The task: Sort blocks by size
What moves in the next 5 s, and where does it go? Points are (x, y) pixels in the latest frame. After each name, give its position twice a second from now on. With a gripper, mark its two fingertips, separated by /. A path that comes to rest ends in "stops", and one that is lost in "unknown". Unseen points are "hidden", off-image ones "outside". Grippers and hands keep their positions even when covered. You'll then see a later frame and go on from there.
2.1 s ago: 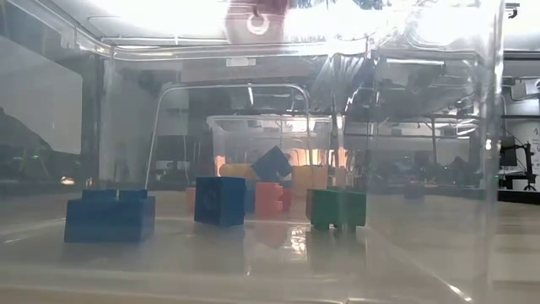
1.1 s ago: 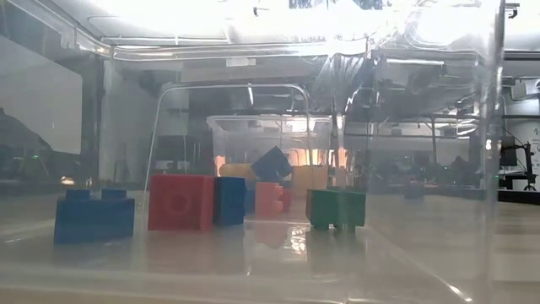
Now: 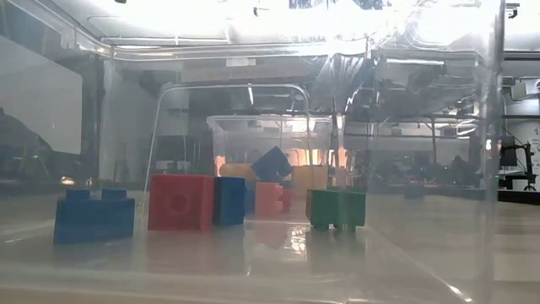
robot's left gripper: outside outside outside outside outside outside (214, 74)/(205, 61) (240, 167)/(225, 168) (236, 189)/(223, 191) (213, 194)/(204, 193) (177, 180)/(164, 177)

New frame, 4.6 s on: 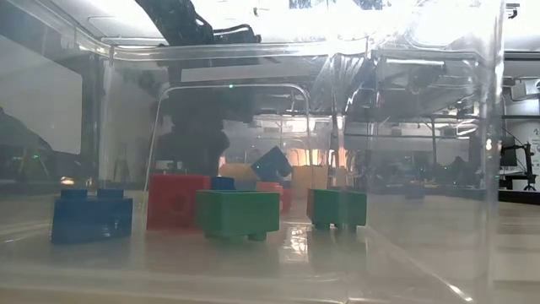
small orange block: hidden hidden (141, 196) (144, 196) (147, 196) (155, 128) hidden hidden (133, 198) stops
robot's left gripper: (205, 195)/(195, 194) (183, 166)/(170, 161) (140, 176)/(122, 173) (145, 187)/(127, 188) (144, 194)/(134, 195) (161, 98)/(158, 93) outside (161, 1)/outside (179, 121)/(153, 118) (179, 177)/(148, 179) (175, 202)/(149, 204)
robot's right gripper: outside outside outside outside outside outside (339, 11)/(347, 24) (339, 17)/(346, 30) outside/(359, 22) outside/(363, 13) outside/(362, 12)

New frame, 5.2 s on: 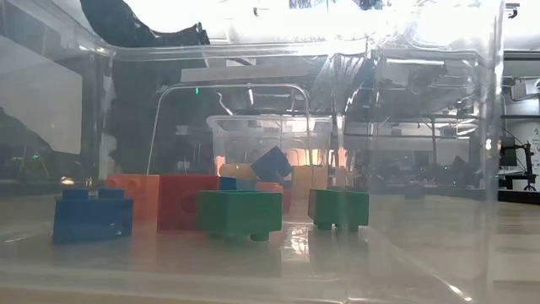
small blue block: (93, 216) (93, 216) (93, 216) (89, 214) (83, 211) (79, 209) stops
small blue block: (214, 200) (214, 200) (214, 200) (214, 200) (214, 200) (214, 200) (214, 200) (214, 200) (206, 199) (172, 197) (172, 197)
small green block: (240, 215) (240, 215) (240, 215) (250, 214) (263, 214) (273, 214) stops
robot's left gripper: (166, 198)/(157, 199) (216, 46)/(214, 40) outside (182, 6)/outside outside outside outside outside outside (224, 67)/(229, 56) (241, 162)/(254, 155)
robot's right gripper: outside/(362, 12) outside/(356, 12) outside/(356, 21) outside outside outside outside (451, 20)/(468, 33) outside outside outside

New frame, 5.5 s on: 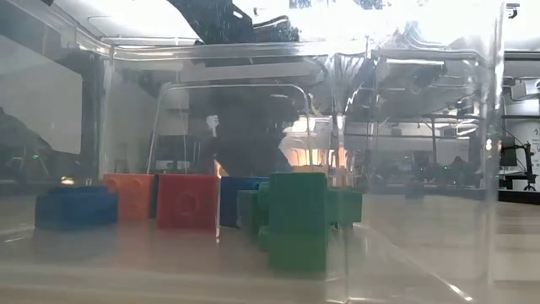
small blue block: hidden hidden (242, 41) hidden hidden (53, 209) stops
small blue block: (413, 191) (413, 191) (413, 191) (413, 191) (413, 191) (413, 191) (412, 191) (411, 191) hidden hidden (332, 166)
robot's left gripper: (251, 190)/(267, 188) (257, 191)/(265, 190) (258, 70)/(260, 65) outside outside outside outside outside outside outside outside
robot's right gripper: outside outside outside outside/(375, 5) (345, 40)/(368, 47) (422, 141)/(455, 138) (405, 187)/(432, 183) (405, 200)/(422, 198) (384, 118)/(394, 123) outside outside/(307, 18)

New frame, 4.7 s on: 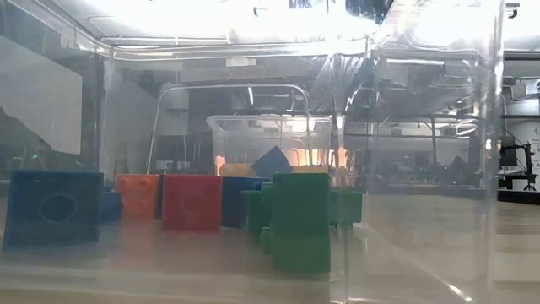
clear plastic bin: (228, 152) (228, 152) (230, 152) (257, 152) stops
small blue block: (176, 197) (176, 197) (175, 197) (148, 204) (148, 204) (148, 204) (148, 204) (148, 204) (148, 204) hidden hidden
small green block: (334, 208) (344, 211) (347, 212) (359, 218) stops
small red block: (192, 203) (192, 203) (193, 203) (196, 215) stops
small green block: (277, 215) (277, 215) (280, 215) (331, 227) stops
small orange block: (138, 197) (138, 197) (134, 197) (78, 205) (78, 205) (78, 205) (78, 205) (78, 205) (78, 205) hidden hidden
small green block: (298, 222) (298, 222) (307, 223) (443, 236) stops
small blue block: (53, 209) (53, 209) (52, 211) (35, 235) (35, 235) (35, 235) (35, 235) (35, 235) (54, 234) (83, 233) (83, 233)
small blue block: hidden (333, 166) (343, 167) (363, 167) stops
small orange block: hidden hidden hidden hidden hidden hidden (194, 141) hidden (91, 8) hidden hidden
robot's left gripper: outside (204, 27)/outside (222, 146)/(216, 128) (216, 175)/(213, 163) (209, 184)/(205, 176) (200, 204)/(196, 206) (207, 56)/(206, 47) outside outside outside outside
robot's right gripper: outside outside outside outside outside outside outside/(358, 22) (302, 31)/(316, 53) (305, 29)/(333, 54) (273, 120)/(313, 129) (347, 122)/(378, 117)

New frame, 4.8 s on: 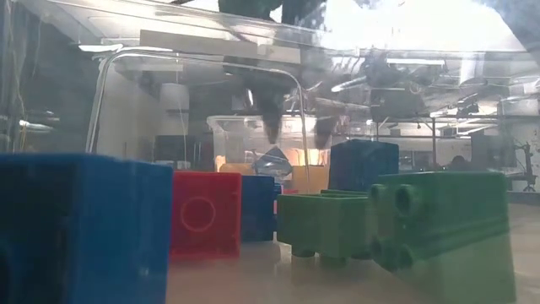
clear plastic bin: (257, 152) (257, 152) (257, 152) (262, 152) (266, 152) stops
small green block: (359, 218) (359, 218) (359, 218) (373, 220) (386, 221) (395, 222) (395, 222) (395, 222) (397, 222) (404, 223) (410, 224)
small red block: (197, 215) (197, 215) (197, 215) (203, 216) (208, 217) (212, 218) (212, 218) (212, 218) (210, 218) (204, 218) (198, 219)
small green block: (331, 227) (331, 227) (331, 227) (344, 230) (357, 232) (364, 234) (364, 234) (364, 234) (366, 234) (368, 235) (371, 235)
small green block: (443, 236) (443, 236) (443, 236) (461, 238) (479, 240) (489, 241) (489, 241) (489, 241) (490, 242) stops
small blue block: (251, 209) (251, 209) (251, 209) (260, 210) (268, 211) (273, 211) stops
small blue block: (363, 167) (363, 167) (363, 167) (374, 166) (386, 165) (392, 165) (392, 165) (392, 165) (392, 167) (390, 174) (389, 180)
robot's right gripper: (274, 145)/(318, 150) (414, 125)/(471, 135) (273, 167)/(319, 181) (281, 194)/(332, 198) (306, 171)/(344, 175) (319, 170)/(325, 177) (304, 192)/(310, 191) (309, 215)/(313, 211) (311, 181)/(312, 179) outside outside

